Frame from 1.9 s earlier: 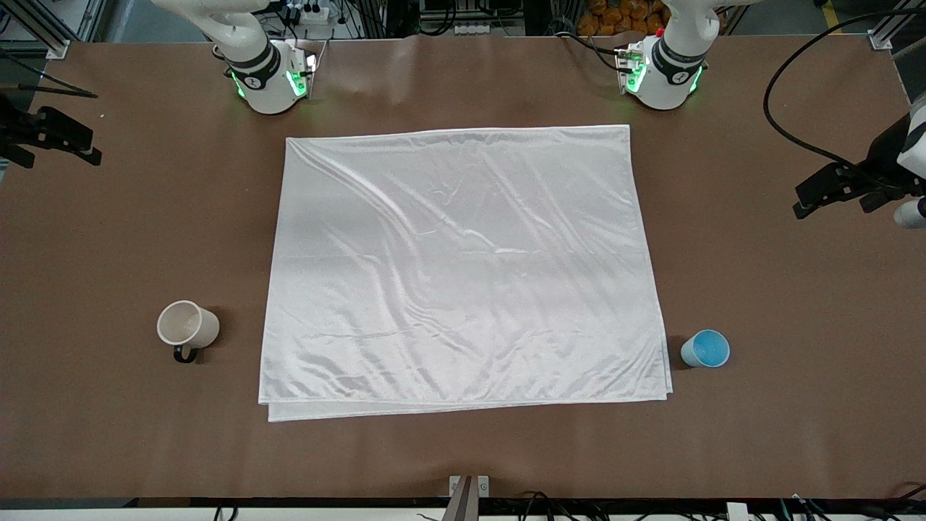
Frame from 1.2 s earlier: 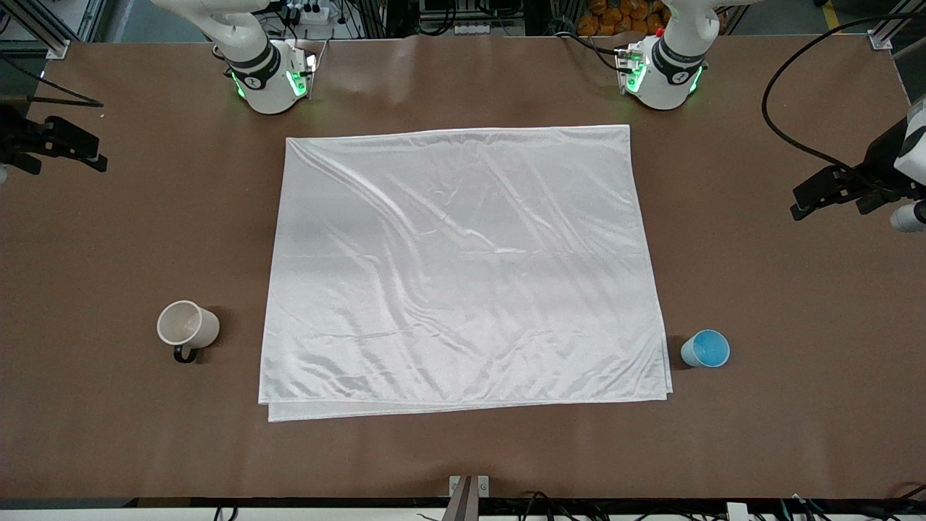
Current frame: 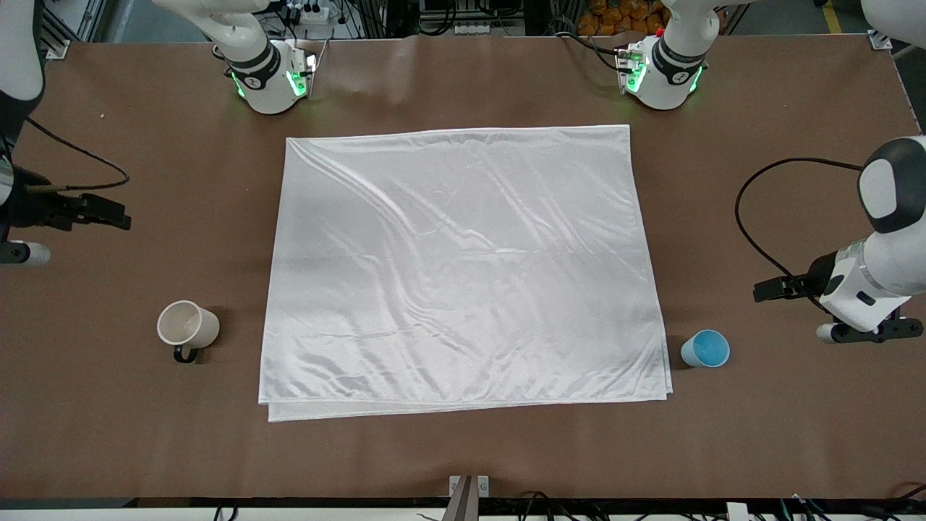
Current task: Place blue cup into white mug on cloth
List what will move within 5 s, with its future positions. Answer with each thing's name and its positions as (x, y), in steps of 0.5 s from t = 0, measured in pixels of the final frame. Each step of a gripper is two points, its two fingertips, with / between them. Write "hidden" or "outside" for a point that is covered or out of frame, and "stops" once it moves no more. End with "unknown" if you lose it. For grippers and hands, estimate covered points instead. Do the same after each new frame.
white mug with black handle: (188, 327) (188, 327) (188, 327) (188, 327) (188, 327) (188, 327) (186, 327) (198, 325) (256, 313) (324, 298) (379, 281)
blue cup: (705, 349) (705, 349) (705, 349) (705, 349) (709, 350) (718, 351) (732, 339) (740, 326) (736, 314) (729, 302) (715, 291)
robot's left gripper: (758, 297)/(806, 293) (733, 330)/(776, 327) (719, 347)/(759, 343) (710, 351)/(747, 348) (716, 351)/(730, 350) (728, 355)/(729, 354) (746, 342)/(748, 342) (754, 329)/(756, 329) (765, 319)/(767, 319) (745, 308)/(747, 308) (729, 297)/(732, 298)
robot's right gripper: (74, 225)/(128, 224) (99, 282)/(148, 280) (127, 323)/(170, 318) (140, 350)/(182, 346) (153, 354)/(192, 351) (165, 353)/(196, 351) (178, 353)/(186, 352) (193, 353)/(201, 351) (239, 347)/(247, 346) (319, 330)/(327, 331) (370, 310)/(379, 312)

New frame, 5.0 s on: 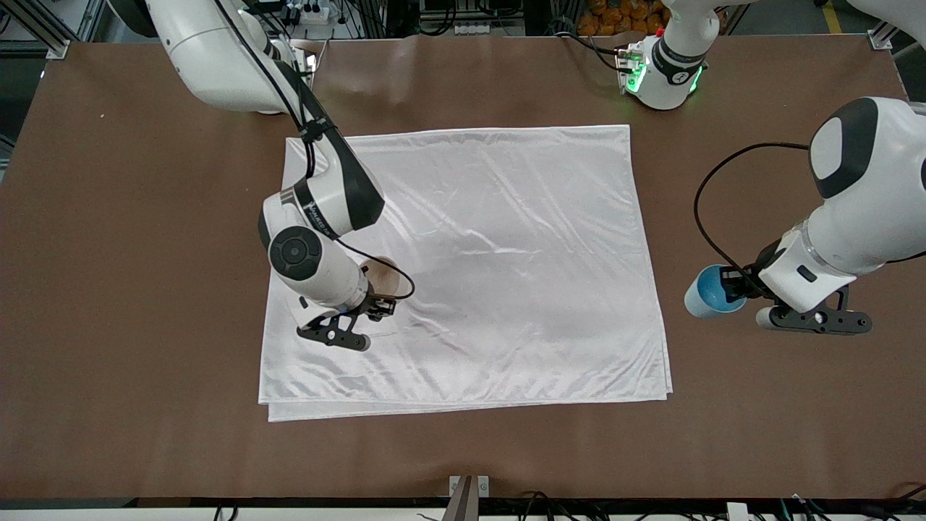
white mug with black handle: (379, 281) (424, 274) (438, 274) stops
blue cup: (715, 291) (653, 278) (580, 259) (534, 249) (495, 234) (457, 232) (449, 234) (443, 240) (442, 256) (443, 263) (443, 267)
robot's left gripper: (729, 297)/(732, 298) (666, 283)/(669, 284) (596, 263)/(598, 262) (552, 248)/(555, 247) (516, 234)/(518, 234) (476, 228)/(478, 228) (464, 229)/(465, 229) (457, 235)/(459, 235) (460, 253)/(462, 253) (457, 257)/(459, 257) (446, 259)/(465, 256)
robot's right gripper: (370, 310)/(379, 312) (411, 303)/(419, 305) (426, 300)/(434, 302) (417, 302)/(440, 309) (364, 327)/(402, 339) (292, 348)/(332, 355) (240, 349)/(281, 349) (209, 332)/(251, 333) (171, 293)/(216, 294) (139, 258)/(188, 256) (101, 223)/(156, 221)

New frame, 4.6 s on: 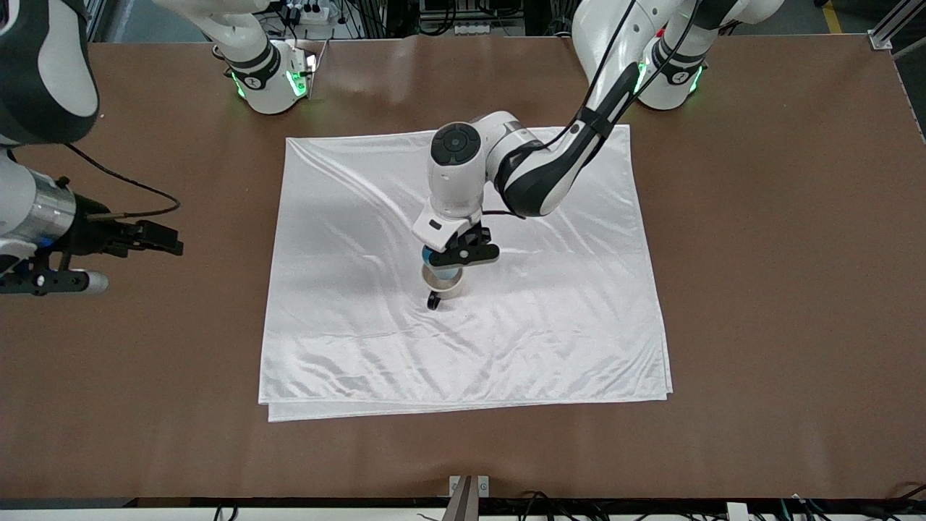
robot's left gripper: (457, 257)/(458, 257) (441, 259)/(468, 256) (469, 262)/(518, 251) (602, 246)/(661, 233) (686, 242)/(747, 233) (748, 249)/(805, 242) (745, 252)/(800, 246) (761, 238)/(819, 232) (772, 231)/(831, 224) (777, 215)/(838, 208) (777, 213)/(837, 205)
robot's right gripper: (129, 251)/(180, 249) (97, 221)/(153, 219) (81, 219)/(141, 218) (77, 214)/(138, 212) (73, 210)/(135, 209) (71, 209)/(133, 208) (73, 204)/(135, 202) (75, 206)/(136, 204) (81, 207)/(141, 205) stops

